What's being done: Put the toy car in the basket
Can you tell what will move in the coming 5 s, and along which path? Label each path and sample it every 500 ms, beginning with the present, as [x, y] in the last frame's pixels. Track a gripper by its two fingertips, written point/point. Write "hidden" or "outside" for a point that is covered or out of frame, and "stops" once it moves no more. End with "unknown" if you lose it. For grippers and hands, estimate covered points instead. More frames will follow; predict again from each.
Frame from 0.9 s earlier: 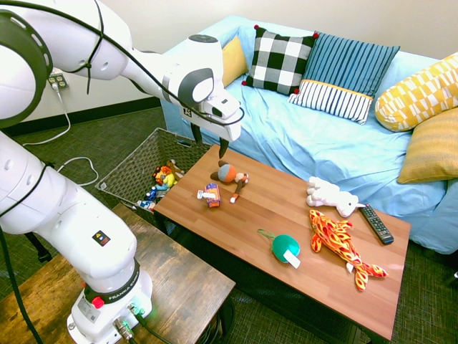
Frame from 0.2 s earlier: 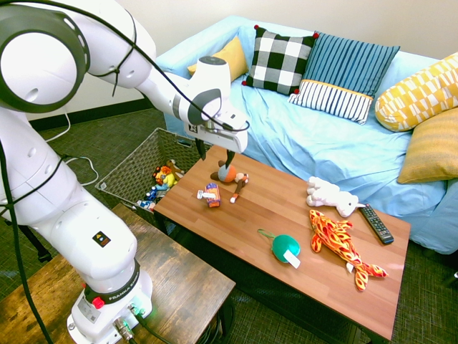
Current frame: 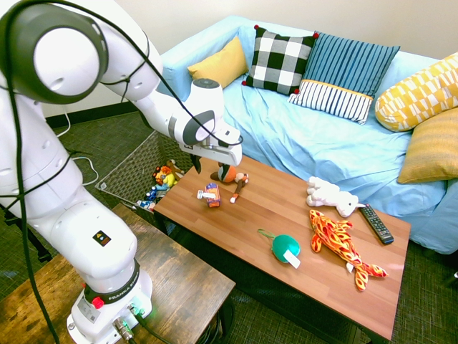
orange and purple toy car: [212, 195] [212, 195] [212, 195] [212, 195] [212, 195] [214, 194] [168, 156] [147, 152] [148, 166] [158, 192] [151, 204]
gripper: [223, 177]/[202, 170] [216, 182]/[196, 178] [219, 188]/[200, 186] [220, 193]/[202, 191] [221, 197]/[206, 195] [221, 198]/[211, 197] [184, 145]/[174, 146] [154, 148]/[145, 150] [152, 160]/[143, 162] [156, 152]/[146, 154] [167, 137]/[152, 138]

